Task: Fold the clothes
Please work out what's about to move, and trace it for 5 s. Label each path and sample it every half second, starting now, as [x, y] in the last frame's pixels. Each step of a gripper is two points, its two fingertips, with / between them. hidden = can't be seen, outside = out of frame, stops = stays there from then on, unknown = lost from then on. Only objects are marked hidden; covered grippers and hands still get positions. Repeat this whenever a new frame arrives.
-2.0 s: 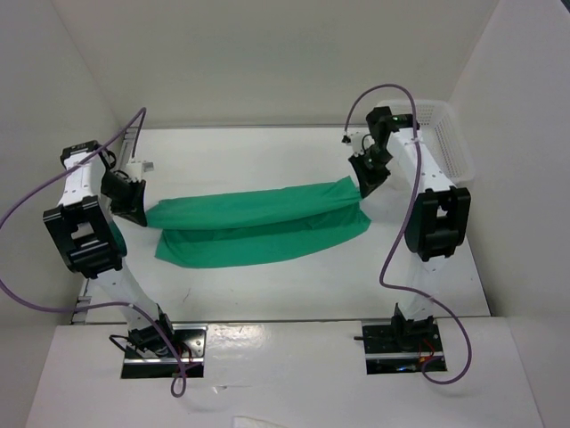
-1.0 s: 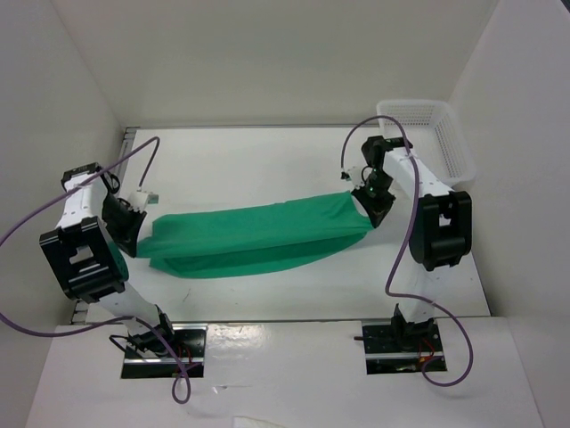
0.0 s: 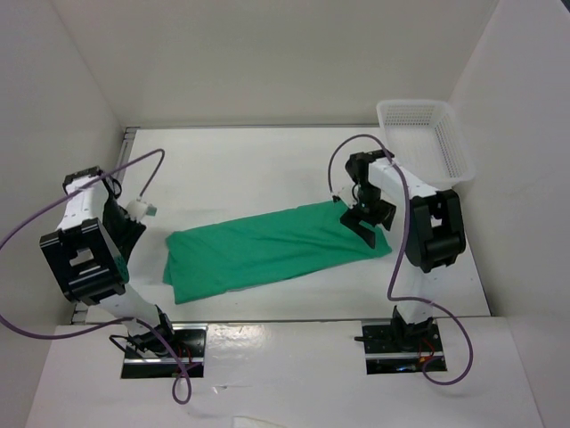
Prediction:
green garment: [270, 249] [270, 249] [270, 247] [270, 245] [270, 243] [269, 241] [268, 239] [268, 233] [269, 222] [266, 218] [261, 218]
robot's left gripper: [115, 261]/[126, 266] [155, 236]/[165, 238] [166, 236]/[176, 239] [175, 240]/[176, 240] [174, 224]/[174, 224] [171, 220]/[171, 220] [170, 221]/[170, 221] [168, 222]/[168, 222] [171, 221]/[171, 221] [169, 238]/[169, 238] [153, 236]/[169, 239]
robot's right gripper: [373, 247]/[387, 230] [339, 210]/[357, 197] [334, 212]/[351, 201] [339, 204]/[357, 195] [342, 207]/[361, 198] [352, 205]/[371, 199] [352, 208]/[359, 206] [363, 187]/[363, 187] [353, 172]/[353, 172] [332, 155]/[332, 155] [310, 154]/[329, 145]

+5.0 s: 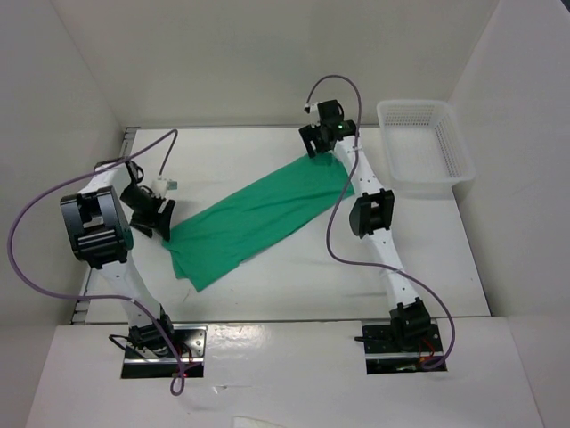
green garment: [261, 218] [261, 218] [261, 218] [261, 218] [261, 218] [261, 218] [260, 216] [261, 213] [268, 218] [271, 222] [273, 227]
robot's left gripper: [153, 236]/[169, 239] [148, 205]/[168, 210] [142, 198]/[166, 200] [155, 216]/[178, 223] [182, 232]/[201, 247] [193, 243]/[211, 258] [196, 246]/[215, 261] [207, 251]/[223, 269] [225, 259]/[235, 279] [233, 269]/[242, 288] [238, 282]/[245, 299]
robot's right gripper: [310, 154]/[329, 145] [326, 121]/[353, 109] [315, 174]/[338, 163] [313, 187]/[335, 178] [315, 188]/[337, 179] [315, 189]/[337, 180] [314, 184]/[336, 176] [310, 172]/[333, 165] [306, 162]/[328, 155] [304, 164]/[326, 156] [296, 166]/[317, 158]

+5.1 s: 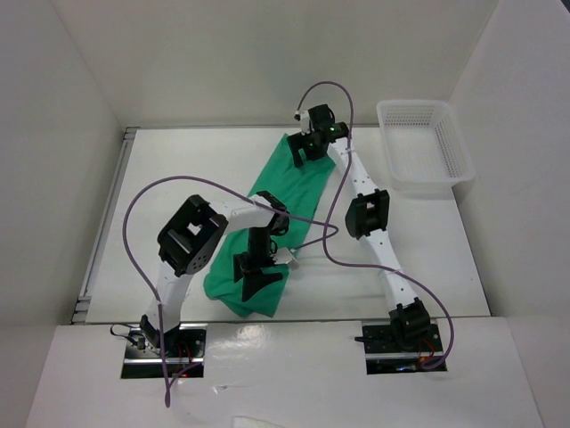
green garment: [273, 228] [280, 229] [285, 221] [284, 222] [284, 222] [284, 222] [287, 218] [291, 212] stops
robot's left gripper: [239, 284]/[246, 301] [257, 285]/[265, 301] [278, 255]/[283, 273] [227, 211]/[240, 225] [160, 208]/[180, 211] [149, 213]/[170, 212] [149, 218]/[170, 217] [150, 219]/[171, 217] [176, 218]/[194, 220] [222, 238]/[231, 240] [234, 234]/[244, 236]
robot's right gripper: [295, 166]/[315, 158] [292, 166]/[312, 157] [297, 154]/[318, 144] [309, 132]/[334, 119] [296, 175]/[317, 164] [294, 184]/[315, 173] [296, 185]/[317, 174] [307, 170]/[328, 157] [301, 161]/[323, 146] [329, 200]/[351, 185] [324, 211]/[347, 196]

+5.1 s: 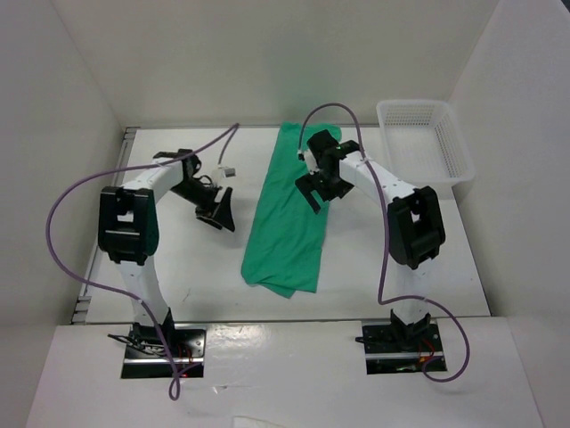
green garment: [292, 210] [292, 210] [292, 210] [294, 205] [295, 199] [294, 193] [293, 187] [295, 184] stops
robot's left gripper: [223, 228]/[235, 230] [187, 216]/[205, 216] [177, 221]/[198, 220] [177, 222]/[197, 220] [181, 222]/[201, 221] [188, 221]/[207, 222] [202, 224]/[221, 226] [235, 228]/[248, 227] [249, 237]/[255, 235] stops
robot's right gripper: [316, 212]/[339, 198] [295, 216]/[320, 209] [279, 230]/[305, 224] [279, 220]/[305, 214] [281, 210]/[307, 205] [278, 204]/[304, 201] [280, 193]/[306, 192] [281, 180]/[307, 180] [328, 166]/[355, 169] [332, 183]/[358, 185] [330, 184]/[356, 185]

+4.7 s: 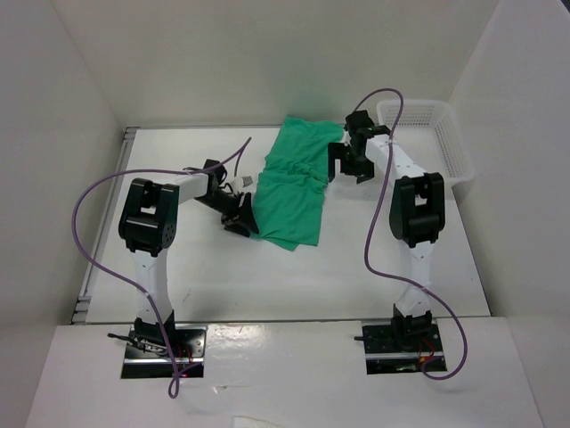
robot's left gripper: [250, 235]/[258, 232] [251, 231]/[251, 231] [246, 230]/[246, 230] [241, 228]/[241, 228] [243, 232]/[243, 232] [261, 241]/[261, 241] [265, 240]/[265, 240] [265, 238]/[265, 238] [263, 238]/[263, 238] [257, 235]/[257, 235] [248, 218]/[248, 218]
robot's right gripper: [331, 181]/[357, 182] [329, 189]/[354, 189] [321, 220]/[343, 216] [312, 227]/[330, 226] [303, 242]/[315, 253] [301, 239]/[314, 249] [312, 238]/[332, 242] [301, 241]/[321, 242] [300, 244]/[315, 243] [303, 243]/[303, 243] [304, 242]/[304, 242]

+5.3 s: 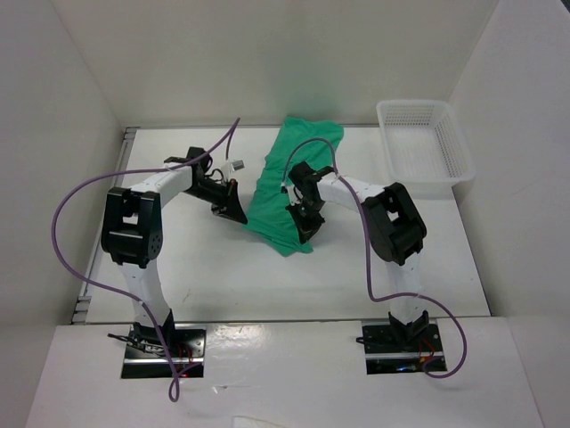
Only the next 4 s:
robot's left gripper: [247, 222]/[247, 222] [240, 228]/[240, 228] [233, 235]/[233, 235] [232, 241]/[232, 241] [232, 243]/[232, 243] [229, 243]/[229, 243] [223, 242]/[223, 242] stops
robot's right gripper: [304, 242]/[304, 242] [303, 239]/[324, 223] [290, 271]/[298, 242] [275, 268]/[285, 241] [268, 269]/[278, 242] [267, 264]/[278, 238] [271, 263]/[280, 241] [270, 263]/[278, 245] [267, 260]/[270, 252]

